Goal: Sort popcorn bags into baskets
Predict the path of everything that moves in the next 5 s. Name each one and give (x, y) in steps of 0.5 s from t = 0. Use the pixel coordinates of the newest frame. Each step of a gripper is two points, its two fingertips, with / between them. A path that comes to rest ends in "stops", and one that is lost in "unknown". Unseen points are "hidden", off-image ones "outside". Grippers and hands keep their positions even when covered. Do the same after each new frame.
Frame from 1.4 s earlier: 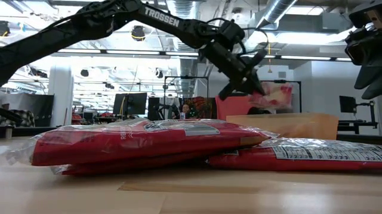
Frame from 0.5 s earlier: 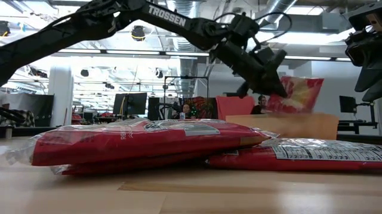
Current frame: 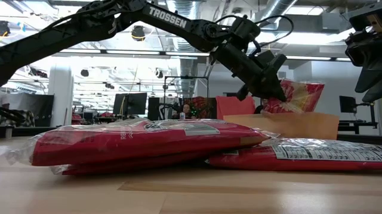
red popcorn bag: hidden hidden hidden hidden hidden hidden hidden (222, 109) (228, 88) (243, 93) (249, 110)
robot's left gripper: (286, 99)/(287, 99) (284, 100)/(291, 96) (220, 70)/(225, 63) (184, 106)/(191, 98) (184, 133)/(197, 123) (193, 157)/(202, 150) (200, 146)/(200, 146) (206, 103)/(206, 103) (216, 83)/(216, 83) (231, 88)/(231, 88) (240, 103)/(240, 103)
robot's right gripper: (360, 91)/(369, 101) (360, 92)/(369, 102) (360, 94)/(369, 104) (348, 100)/(357, 110) (344, 111)/(355, 121) (343, 114)/(354, 125) (326, 113)/(335, 122) (320, 112)/(329, 121) stops

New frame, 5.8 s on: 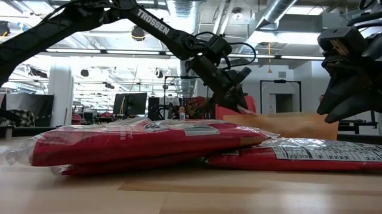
robot's left gripper: (245, 112)/(248, 110) (229, 87)/(235, 79) (240, 84)/(240, 84) (243, 102)/(243, 102) (240, 113)/(240, 113) (246, 102)/(246, 102) (232, 43)/(232, 43) (203, 1)/(203, 1) (197, 4)/(197, 4) (194, 7)/(194, 7) (142, 34)/(142, 25)
robot's right gripper: (318, 112)/(327, 121) (319, 112)/(327, 121) (314, 114)/(323, 123) (315, 115)/(323, 123) (315, 115)/(324, 123) (315, 115)/(324, 124) (279, 54)/(282, 64) (257, 84)/(258, 85) (245, 116)/(246, 116) (248, 118)/(249, 119) (254, 63)/(255, 65)

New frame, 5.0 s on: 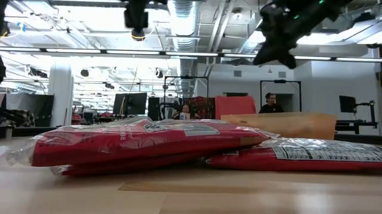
red popcorn bag: hidden hidden hidden hidden hidden hidden (258, 80) (279, 90) (285, 94) (286, 93) hidden
robot's left gripper: (142, 34)/(142, 25) (129, 121)/(134, 107) (125, 158)/(125, 151) (135, 162)/(135, 162) (181, 113)/(181, 113) (216, 64)/(216, 64) (253, 66)/(253, 66) (277, 80)/(277, 80) (280, 82)/(280, 82) (284, 81)/(287, 78) (269, 89)/(278, 81)
robot's right gripper: (254, 63)/(255, 65) (275, 69)/(276, 71) (278, 78)/(279, 80) (279, 76)/(280, 78) (279, 46)/(280, 49) (285, 31)/(287, 34) (286, 30)/(287, 33) (286, 30)/(287, 33) (285, 30)/(287, 33) (286, 31)/(287, 33) (288, 43)/(290, 45)

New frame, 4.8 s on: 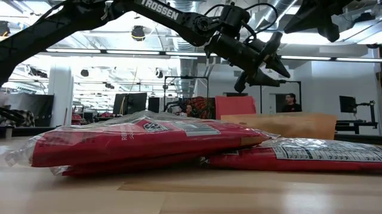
red popcorn bag: (142, 140) (142, 140) (142, 140) (142, 140) (142, 140) (142, 140) (149, 141) (168, 144) (188, 145) (206, 124) (212, 89)
red popcorn bag: (143, 158) (143, 158) (143, 158) (143, 158) (143, 158) (143, 158) (150, 160) (165, 165) (185, 168) (197, 158) (184, 148)
red popcorn bag: (301, 155) (301, 155) (301, 155) (301, 155) (301, 155) (301, 155) (307, 155) (320, 156) (331, 156) (330, 153) (321, 151)
robot's left gripper: (282, 83)/(290, 76) (229, 70)/(234, 67) (207, 35)/(211, 32) (201, 40)/(204, 38) (200, 41)/(203, 39) (157, 49)/(157, 42) (139, 80)/(137, 61) (131, 134)/(127, 115) (127, 179)/(130, 173) (163, 141)/(163, 141) (197, 86)/(197, 86)
robot's right gripper: (286, 31)/(287, 33) (282, 69)/(282, 69) (260, 104)/(260, 104) (264, 126)/(265, 126) (277, 115)/(279, 115) (294, 77)/(295, 79) (306, 63)/(307, 64) (308, 64)/(309, 65) (309, 64)/(309, 65) (309, 64)/(309, 65) (309, 53)/(309, 55)

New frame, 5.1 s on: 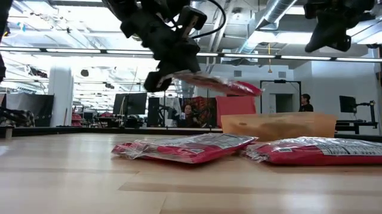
red popcorn bag: (213, 84) (223, 65) (240, 84) (246, 100) (250, 111) hidden hidden hidden hidden hidden hidden
red popcorn bag: (184, 148) (184, 148) (184, 148) (184, 148) (184, 148) (184, 148) (184, 148) (184, 148) (184, 148) (179, 149) (174, 149)
robot's left gripper: (202, 83)/(202, 83) (215, 66)/(215, 66) (231, 80)/(231, 80) (242, 100)/(242, 100) (245, 106)/(248, 104) (227, 99)/(236, 92) (185, 77)/(190, 61) (151, 101)/(159, 86) (154, 135)/(166, 119) (139, 150)/(150, 137) (142, 148)/(153, 137)
robot's right gripper: (308, 51)/(308, 52) (304, 50)/(304, 51) (300, 54)/(301, 55) (299, 55)/(301, 57) (300, 55)/(301, 56) (299, 55)/(301, 57) (306, 56)/(307, 58) (310, 55)/(310, 57) (292, 63)/(292, 65) (259, 102)/(260, 105) (239, 131)/(246, 147)

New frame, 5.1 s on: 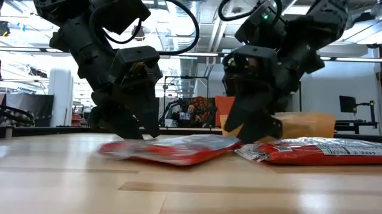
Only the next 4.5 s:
red popcorn bag: (173, 149) (150, 152) (151, 154) (153, 156) (164, 151) (176, 146) (187, 143) (196, 143) (202, 122) (207, 86)
robot's left gripper: (142, 149)/(154, 139) (147, 166)/(162, 155) (146, 164)/(160, 150) (149, 173)/(155, 168) (171, 143)/(171, 143) (190, 47)/(190, 47) (153, 77)/(156, 73) (150, 154)/(174, 138) (177, 163)/(188, 153) (208, 87)/(208, 87)
robot's right gripper: (232, 132)/(241, 151) (214, 134)/(222, 151) (216, 133)/(223, 147) (217, 136)/(223, 148) (207, 86)/(210, 97) outside/(230, 10) (257, 46)/(258, 59) (249, 114)/(255, 120) (231, 146)/(236, 149) (239, 49)/(242, 59)

